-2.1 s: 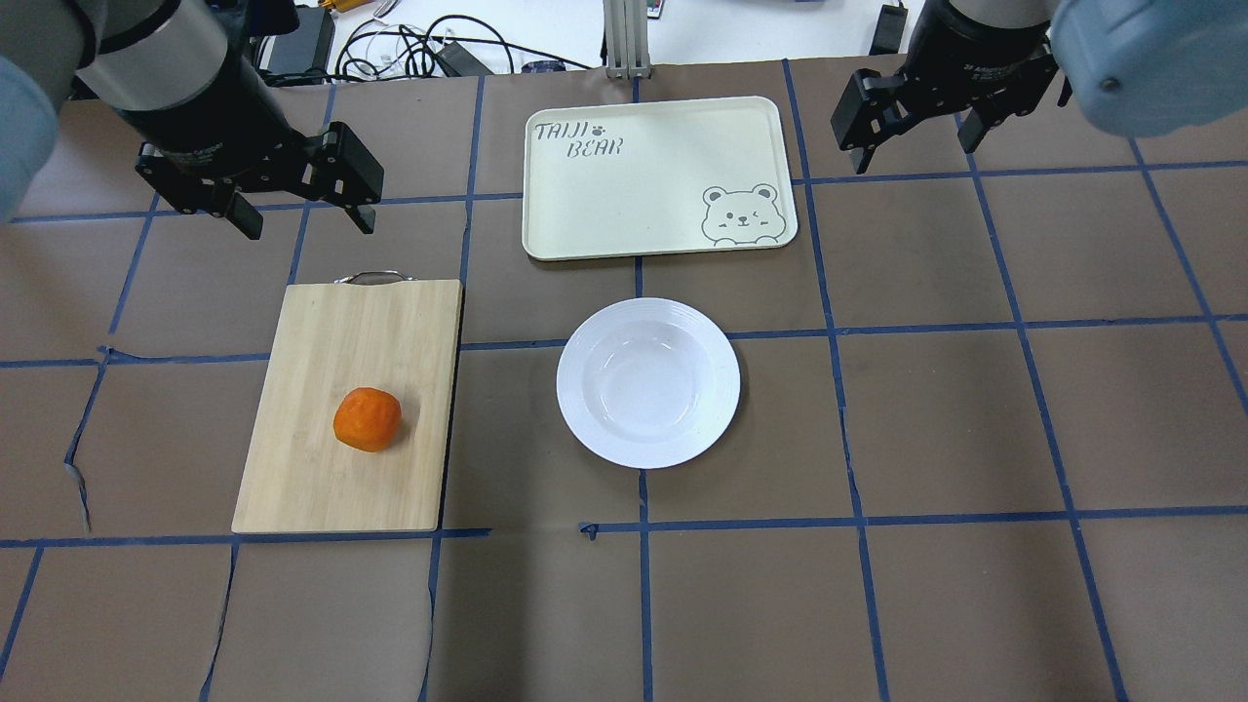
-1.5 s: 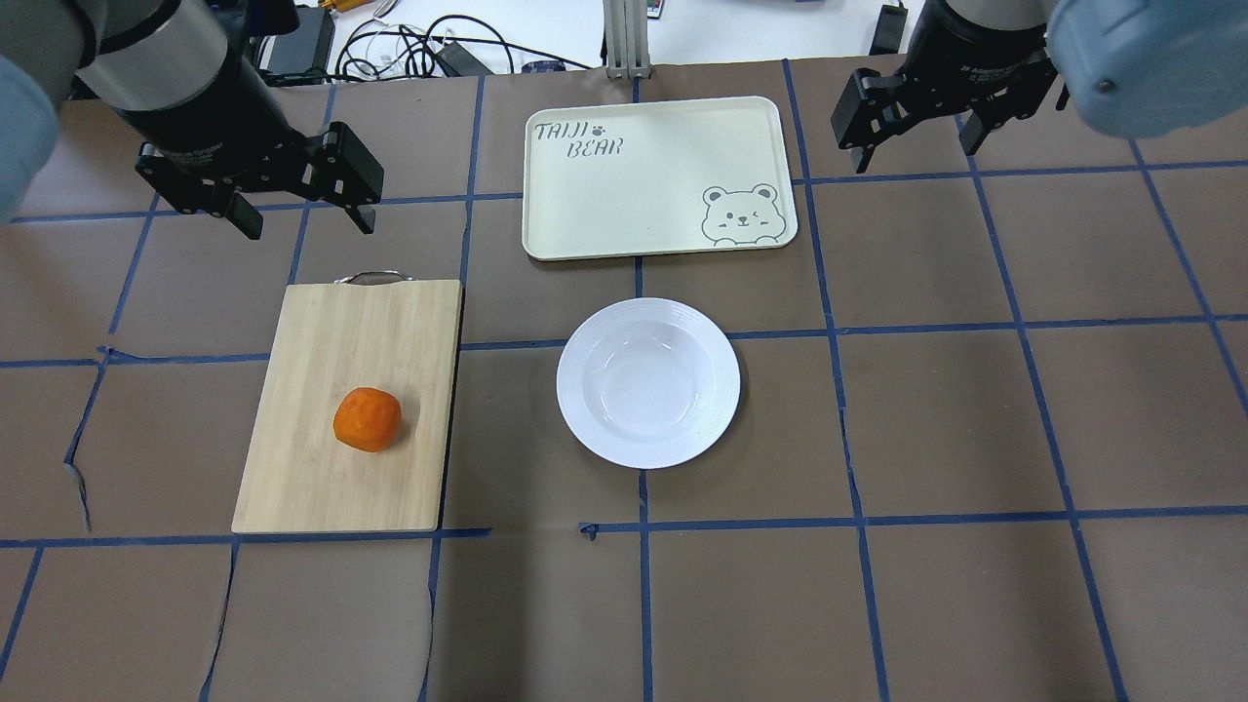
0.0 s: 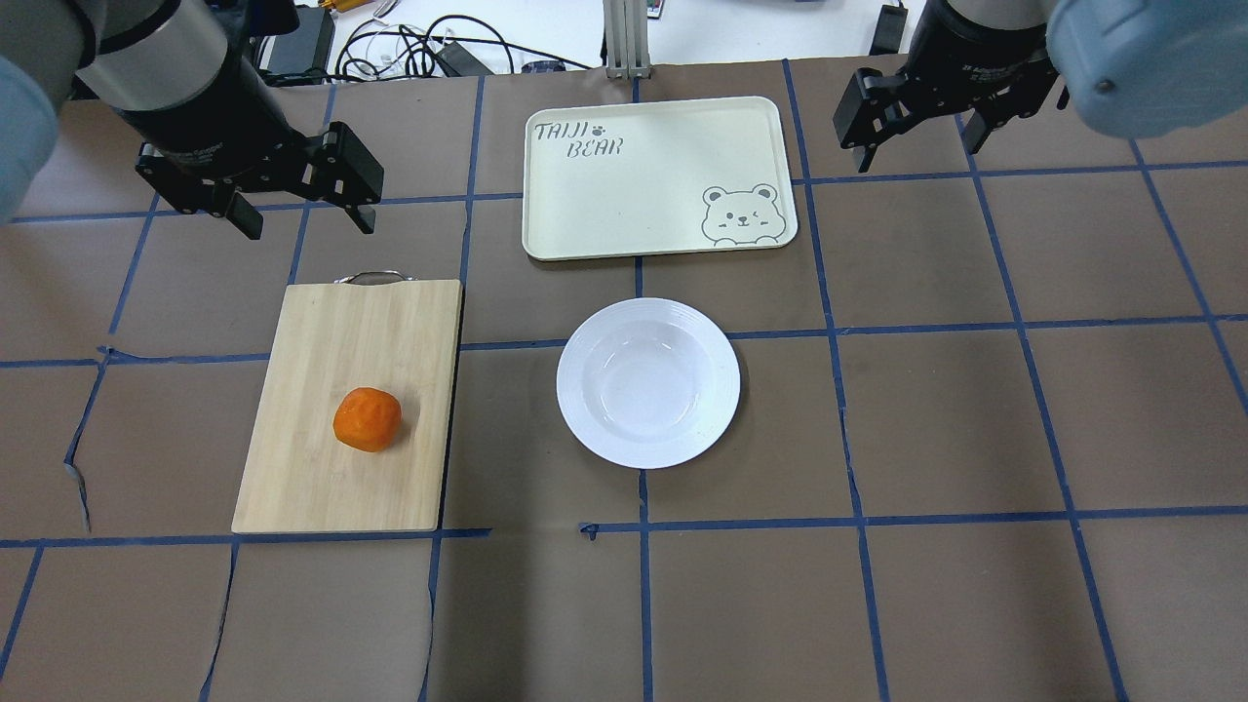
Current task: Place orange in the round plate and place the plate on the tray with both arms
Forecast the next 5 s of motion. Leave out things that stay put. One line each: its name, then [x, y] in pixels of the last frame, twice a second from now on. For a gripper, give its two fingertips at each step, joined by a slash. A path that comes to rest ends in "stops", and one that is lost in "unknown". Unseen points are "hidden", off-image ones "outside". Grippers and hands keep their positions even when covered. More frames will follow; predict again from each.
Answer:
orange: [367, 419] [367, 419] [367, 419] [367, 419] [367, 419] [364, 416] [366, 404] [519, 380] [589, 376] [617, 382] [645, 388]
robot's left gripper: [260, 233]/[364, 228] [272, 245]/[372, 240] [295, 343]/[384, 340] [312, 381]/[383, 400] [332, 398]/[390, 426] [347, 404]/[392, 423] [365, 381]/[416, 393] [493, 374]/[550, 368] [604, 384]/[657, 367] [599, 375]/[668, 355] [525, 315]/[599, 294]

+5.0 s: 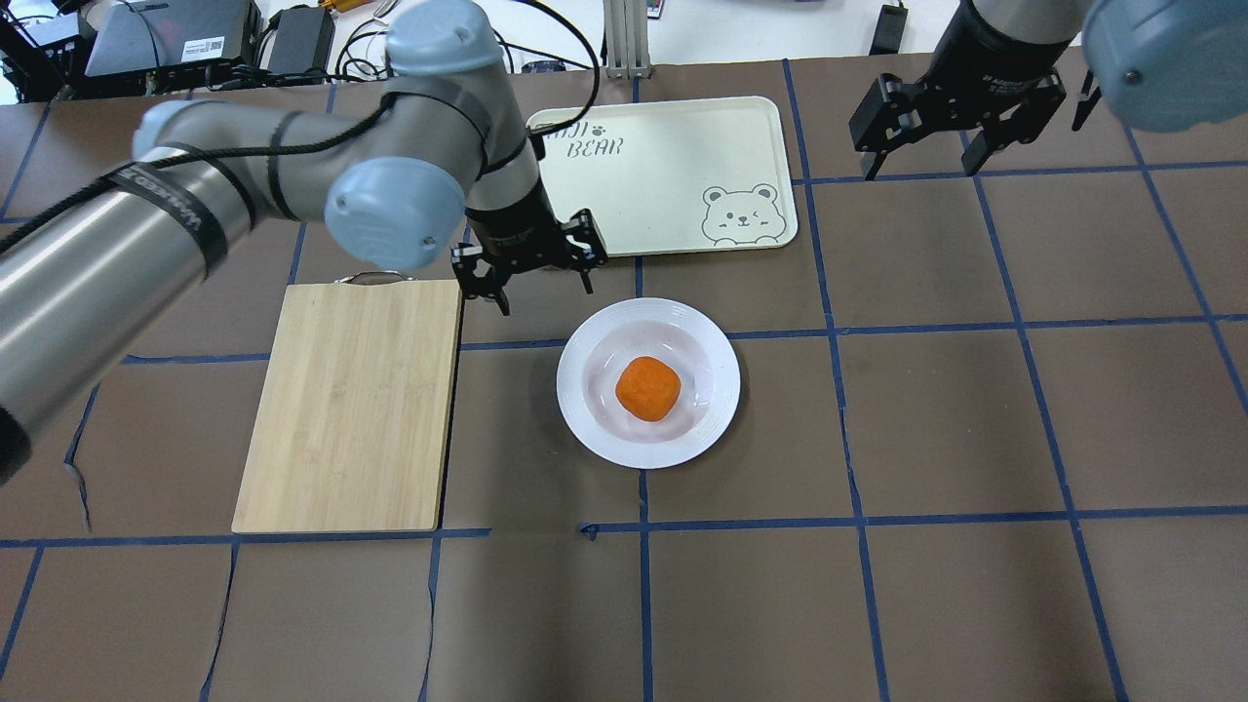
orange: [647, 388] [647, 388] [647, 388] [647, 388] [647, 388] [646, 390] [634, 382] [624, 291] [627, 198] [640, 163] [645, 162]
white round plate: [647, 382] [647, 382] [647, 382] [647, 382] [647, 382] [647, 382] [637, 375] [636, 279] [641, 188] [655, 152] [659, 152]
robot's left gripper: [512, 309]/[587, 288] [367, 251]/[457, 239] [313, 194]/[416, 182] [308, 210]/[409, 203] [293, 203]/[396, 196] stops
robot's right gripper: [865, 172]/[957, 169] [765, 227]/[833, 241] [709, 299]/[766, 317] [699, 340]/[754, 358] [690, 363]/[743, 382] [684, 377]/[723, 390] [692, 383]/[697, 385] [691, 291]/[695, 294] [694, 188]/[698, 191] [702, 167]/[706, 170] [717, 151]/[750, 172]

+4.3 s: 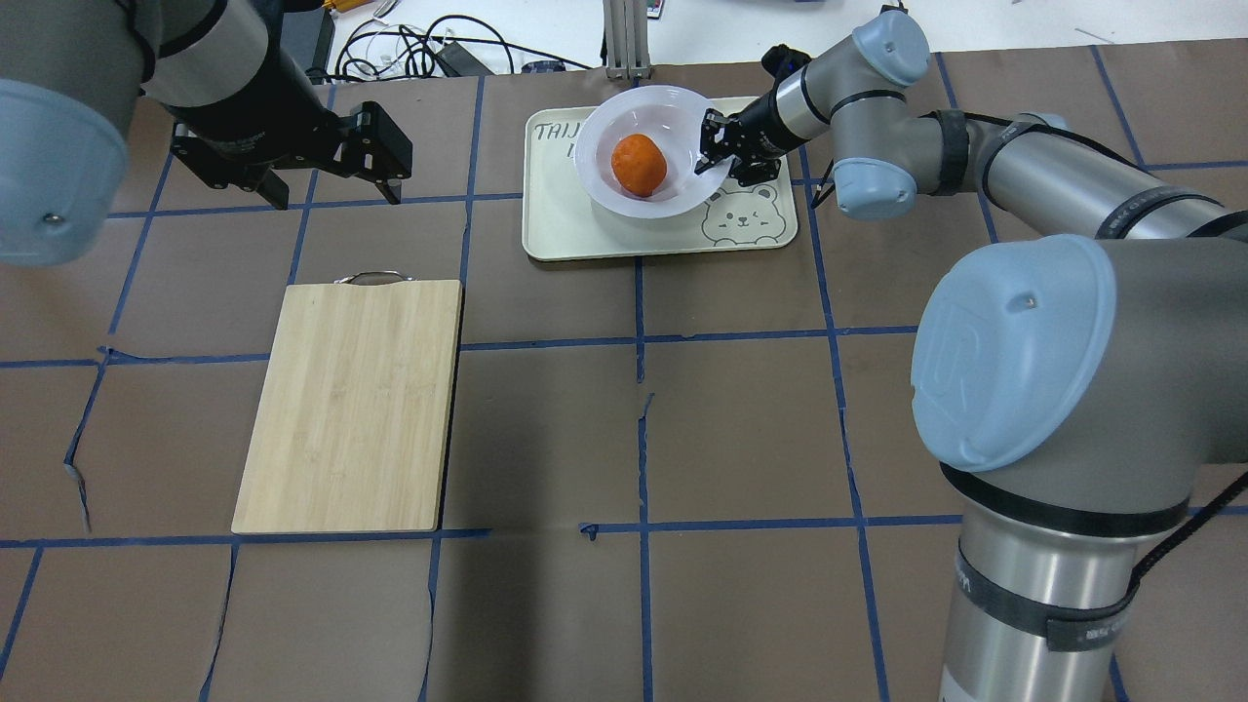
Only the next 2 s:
robot's right gripper: [700, 168]/[703, 171] [711, 160]/[729, 173] [764, 136]/[824, 156] [837, 124]/[924, 125] [866, 197]/[967, 191]

